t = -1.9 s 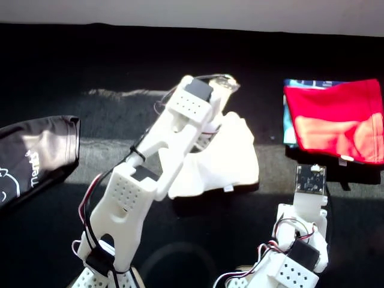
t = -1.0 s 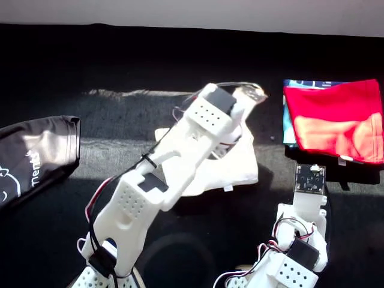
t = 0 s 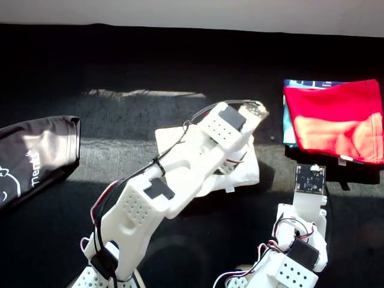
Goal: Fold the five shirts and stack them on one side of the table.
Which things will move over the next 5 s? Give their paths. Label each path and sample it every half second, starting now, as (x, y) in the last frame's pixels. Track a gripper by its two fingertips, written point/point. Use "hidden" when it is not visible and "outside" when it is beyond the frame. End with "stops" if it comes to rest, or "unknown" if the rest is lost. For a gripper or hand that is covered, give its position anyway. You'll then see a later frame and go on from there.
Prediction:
left gripper: (214, 172)/(218, 175) (229, 167)/(233, 170) (199, 153)/(203, 156) (229, 178)/(233, 181) (235, 176)/(238, 179) (241, 180)/(245, 183) (248, 187)/(252, 190) (217, 152)/(221, 155) (216, 140)/(220, 143) (227, 144)/(230, 146) (207, 142)/(210, 144)
right gripper: (292, 211)/(296, 211) (292, 211)/(296, 211) (292, 211)/(296, 211) (292, 211)/(296, 211) (292, 211)/(296, 211) (292, 211)/(296, 211) (292, 211)/(296, 211) (292, 211)/(296, 211) (292, 211)/(296, 211) (292, 211)/(296, 211) (293, 201)/(298, 202)

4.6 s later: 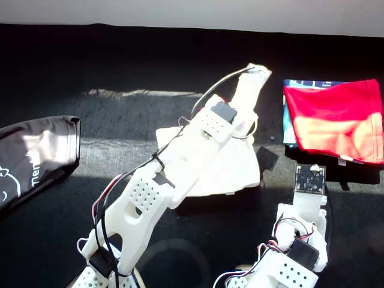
white folded shirt: (209, 159) (209, 159) (209, 159) (209, 159) (209, 159) (209, 159) (209, 158) (212, 155) (248, 130) (300, 102) (319, 112)
left gripper: (229, 145)/(233, 148) (201, 142)/(205, 143) (173, 138)/(177, 139) (136, 146)/(140, 147) (104, 165)/(108, 166) (102, 170)/(106, 170) stops
right gripper: (292, 211)/(296, 211) (293, 199)/(298, 199) (295, 187)/(300, 187) (282, 167)/(291, 167) (253, 149)/(271, 146) (241, 148)/(261, 144) (242, 150)/(252, 148) (246, 145)/(251, 144) (274, 117)/(279, 117) (318, 94)/(323, 93) (347, 103)/(352, 104)

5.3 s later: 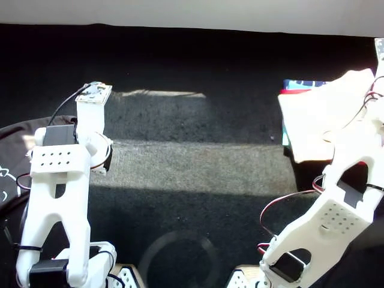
white folded shirt: (330, 118) (334, 119) (337, 121) (341, 123) stops
dark grey printed shirt: (31, 158) (31, 158) (31, 158) (31, 158) (31, 158) (31, 158) (31, 158) (31, 158) (32, 158) (37, 158) (103, 150)
left gripper: (102, 170)/(109, 170) (94, 171)/(101, 170) (87, 171)/(93, 171) (79, 172)/(86, 171) outside outside outside outside outside (47, 152)/(50, 151) (130, 162)/(134, 163)
right gripper: (365, 109)/(369, 110) (368, 111)/(373, 112) (372, 113)/(377, 114) (375, 115)/(380, 116) (366, 108)/(374, 109) (358, 101)/(368, 103) (349, 94)/(362, 96) (341, 92)/(354, 88) (327, 104)/(340, 96) (294, 175)/(302, 174) (288, 188)/(294, 188)

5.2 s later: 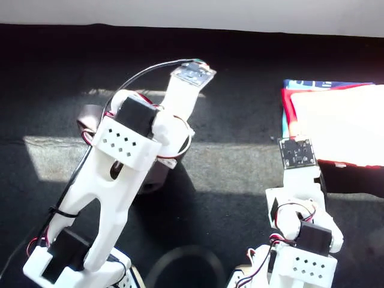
dark grey printed shirt: (129, 147) (139, 160) (141, 162) (141, 162) (141, 162) (141, 162) (141, 162) (142, 161) (148, 158) (172, 160) (184, 163)
left gripper: (163, 166)/(167, 168) (121, 148)/(147, 137) (35, 182)/(54, 173) outside outside outside outside outside (55, 191)/(68, 180) (70, 182)/(84, 172) (85, 165)/(103, 159)
right gripper: (286, 194)/(291, 193) (279, 193)/(284, 192) (245, 177)/(254, 173) (172, 163)/(184, 153) (121, 164)/(140, 145) (106, 166)/(125, 145) (120, 161)/(129, 151) (139, 154)/(143, 151) (190, 134)/(195, 132) (270, 124)/(275, 124) (297, 128)/(302, 127)

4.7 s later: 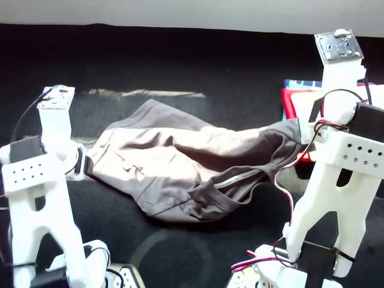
left gripper: (79, 176)/(94, 167) (89, 158)/(109, 153) (96, 153)/(109, 148) (100, 155)/(107, 151) (103, 155)/(108, 153) (106, 156)/(110, 154) (97, 149)/(102, 148) (90, 151)/(94, 149) (91, 193)/(95, 191) (83, 182)/(88, 181) (76, 176)/(80, 174)
right gripper: (304, 125)/(308, 125) (293, 130)/(298, 129) (289, 131)/(293, 131) (289, 131)/(293, 131) (289, 131)/(293, 131) (289, 131)/(293, 131) (284, 127)/(288, 126) (272, 122)/(281, 120) (238, 126)/(268, 115) (168, 159)/(186, 143) (172, 133)/(176, 131)

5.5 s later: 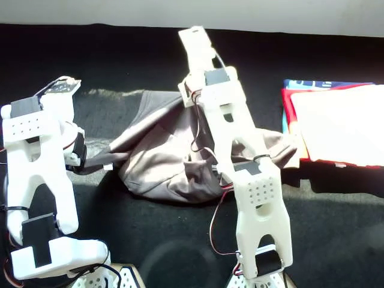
dark grey printed shirt: (185, 149) (184, 150) (184, 151) (183, 152) (184, 149) (185, 139) (187, 129) (189, 117) (194, 112) (207, 122) (219, 132)
left gripper: (77, 172)/(81, 170) (71, 158)/(76, 157) (69, 159)/(73, 157) (66, 159)/(71, 158) (62, 156)/(66, 154) (55, 148)/(59, 146) (46, 134)/(50, 132) (29, 115)/(33, 112) (10, 102)/(12, 99) (0, 101)/(0, 98) (0, 110)/(0, 107)
right gripper: (193, 100)/(198, 98) (173, 98)/(196, 88) (161, 114)/(177, 106) (148, 130)/(158, 124) (151, 124)/(157, 120) (179, 87)/(185, 84) (219, 67)/(225, 65) (264, 58)/(272, 54) (299, 37)/(309, 33) (345, 36)/(354, 31) (380, 34)/(383, 28)

